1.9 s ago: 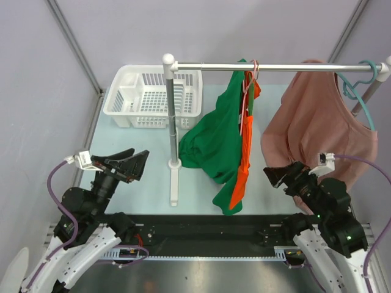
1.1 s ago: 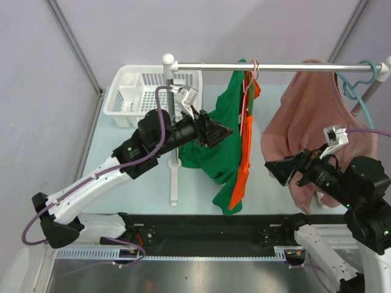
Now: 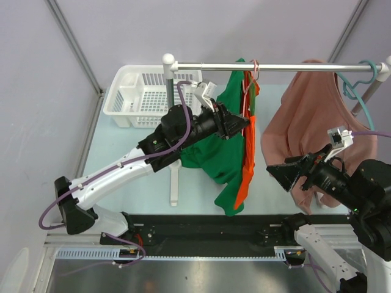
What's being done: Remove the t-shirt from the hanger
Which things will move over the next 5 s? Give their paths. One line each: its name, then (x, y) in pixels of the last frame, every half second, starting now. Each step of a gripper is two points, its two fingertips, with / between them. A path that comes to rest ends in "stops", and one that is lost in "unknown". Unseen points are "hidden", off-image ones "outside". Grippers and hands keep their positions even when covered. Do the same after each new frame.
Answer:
green t-shirt: (219, 142) (241, 140) (236, 140) (221, 135) (217, 140) (219, 150) (214, 151) (216, 154) (214, 160) stops
pink wire hanger: (246, 96) (276, 94) (272, 94) (251, 93) (240, 110) (237, 124) (227, 125) (232, 127) (236, 126) (239, 129) (242, 135)
orange t-shirt: (247, 143) (274, 145) (270, 140) (261, 138) (257, 139) stops
green plastic hanger: (252, 98) (282, 99) (284, 100) stops
robot's left gripper: (244, 119)/(249, 121) (276, 119)/(276, 119) (275, 120)/(275, 120) (248, 114)/(248, 114) (236, 139)/(236, 139) (232, 151)/(232, 151) (223, 150)/(223, 150) (227, 152)/(228, 153) (206, 176)/(214, 188) (201, 199)/(201, 199) (185, 193)/(185, 193)
robot's right gripper: (267, 164)/(284, 158) (277, 163)/(295, 156) (280, 164)/(299, 155) (265, 156)/(281, 145) (247, 136)/(253, 127) (214, 144)/(223, 137) (219, 140)/(230, 134) (218, 134)/(218, 134) (224, 127)/(224, 127) (229, 124)/(229, 124) (241, 121)/(241, 121)

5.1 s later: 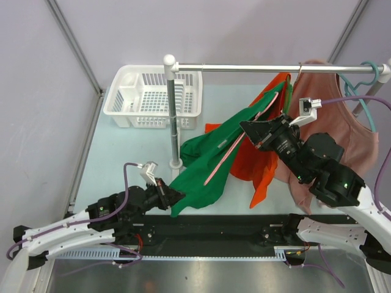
green t-shirt: (213, 160) (211, 162) (219, 164) (216, 169) (211, 168) stops
pink wire hanger: (242, 136) (237, 148) (248, 195) (245, 191) (239, 170) (235, 155) (237, 147) (235, 130) (206, 101) (202, 107) (202, 110)
robot's left gripper: (185, 193)/(185, 193) (189, 188)/(189, 188) (208, 153)/(208, 153) (202, 151)/(218, 155) (202, 181)/(207, 196) (221, 175)/(232, 185) (230, 174)/(231, 175) (227, 159)/(227, 159) (207, 123)/(207, 123) (202, 128)/(202, 128) (197, 130)/(200, 130)
robot's right gripper: (242, 121)/(242, 121) (236, 133)/(236, 133) (241, 184)/(241, 184) (235, 182)/(235, 182) (227, 162)/(227, 162) (223, 146)/(223, 146) (227, 145)/(227, 145) (232, 145)/(247, 145) (276, 142)/(286, 143) (273, 144)/(284, 145) (272, 144)/(283, 145)

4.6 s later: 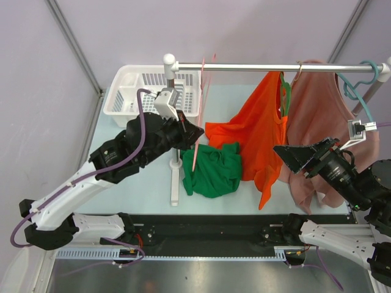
green t-shirt: (211, 168) (211, 168) (211, 168) (211, 168) (212, 168) (218, 164) (208, 166) (170, 164) (148, 114) (125, 64) (132, 61)
pink wire hanger: (202, 108) (201, 110) (201, 112) (202, 116) (206, 119) (204, 116) (204, 115) (206, 115) (200, 111) (194, 106) (194, 105)
green plastic hanger: (283, 100) (283, 100) (283, 100) (283, 100) (284, 102) (283, 101) (283, 100) (282, 100) (279, 99) (275, 98) (275, 98)
robot's left gripper: (202, 129)/(202, 129) (195, 129)/(201, 130) (149, 141)/(165, 146) (178, 190)/(194, 193) (194, 187)/(211, 181) (212, 180)/(216, 177) (200, 178)/(200, 178) (150, 171)/(150, 171) (124, 128)/(124, 128) (104, 20)/(104, 20) (133, 37)/(133, 37)
robot's right gripper: (273, 144)/(283, 145) (272, 144)/(283, 145) (271, 145)/(283, 145) (271, 145)/(284, 146) (274, 149)/(286, 150) (273, 149)/(285, 150) (273, 149)/(285, 150) (274, 148)/(288, 149) (277, 148)/(291, 149) (280, 144)/(295, 144) (281, 144)/(296, 145)

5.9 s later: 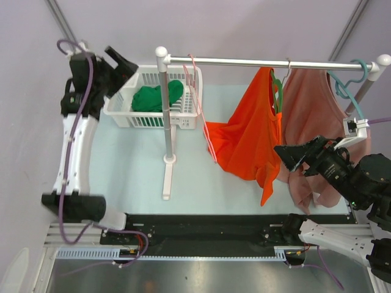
pink wire hanger: (199, 106) (202, 109) (203, 111) stops
orange t-shirt: (251, 136) (253, 136) (254, 137) (255, 137) (255, 136) (262, 130) (259, 147) (250, 169) (247, 175) (249, 178) (250, 180)
green plastic hanger: (276, 98) (278, 98) (280, 99) (280, 100) (281, 100) (291, 100) (280, 124) (253, 151) (241, 160) (241, 164) (242, 167)
robot's left gripper: (122, 83)/(137, 67) (166, 163)/(178, 162) (178, 181)/(185, 184) (210, 208)/(220, 218) (218, 210)/(228, 221) (215, 205)/(227, 217) (209, 194)/(223, 204) (202, 191)/(214, 196) (201, 175)/(215, 174) (210, 163)/(219, 160) (216, 155)/(223, 152)
robot's right gripper: (273, 145)/(291, 145) (269, 139)/(291, 141) (276, 113)/(302, 117) (275, 98)/(291, 100) (283, 99)/(284, 99) (292, 97)/(292, 97) (292, 132)/(292, 132) (254, 156)/(254, 156) (246, 165)/(247, 165) (247, 171)/(247, 171) (249, 172)/(250, 172)

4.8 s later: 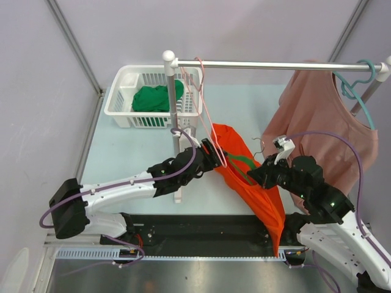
orange t-shirt: (250, 179) (249, 180) (246, 183) (245, 189) (249, 192) (246, 184) (241, 173) (239, 168) (238, 169) (236, 173) (234, 174)
green plastic hanger: (241, 167) (241, 168) (241, 168) (244, 169) (252, 167) (251, 142) (248, 114) (251, 95) (261, 86) (270, 84) (267, 114)
robot's left gripper: (215, 156)/(225, 152) (215, 154)/(219, 153) (209, 143)/(209, 143) (202, 134)/(202, 134) (211, 138)/(211, 138) (209, 145)/(209, 145) (210, 153)/(210, 153) (208, 157)/(208, 157) (209, 158)/(209, 158) (207, 163)/(207, 163) (207, 162)/(212, 162)
robot's right gripper: (247, 171)/(248, 171) (249, 173)/(249, 173) (246, 177)/(247, 177) (255, 180)/(255, 180) (264, 183)/(264, 182) (265, 158)/(265, 158) (251, 126)/(252, 126) (254, 101)/(255, 101) (268, 94)/(268, 94) (279, 83)/(280, 83) (270, 123)/(271, 123)

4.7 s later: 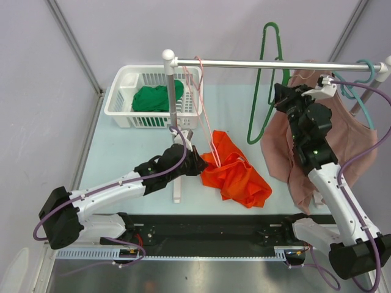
green plastic hanger: (269, 84) (265, 132) (267, 137) (268, 111) (266, 98) (274, 102) (284, 111) (279, 110) (280, 111) (281, 112) (283, 110)
robot's left gripper: (207, 164)/(207, 164) (207, 164)/(220, 165) (198, 172)/(210, 175) (187, 181)/(199, 185) (184, 184)/(197, 188) (187, 185)/(200, 189) (195, 184)/(207, 188) (207, 188)/(221, 190) (217, 187)/(235, 185) (224, 183)/(243, 180) (224, 183)/(232, 182)
robot's right gripper: (277, 84)/(278, 84) (270, 140)/(271, 140) (276, 135)/(277, 135) (276, 106)/(277, 106) (274, 93)/(274, 93) (281, 90)/(281, 90) (281, 95)/(288, 96) (286, 114)/(311, 120) (286, 142)/(309, 147) (289, 145)/(312, 149) (287, 148)/(309, 152)

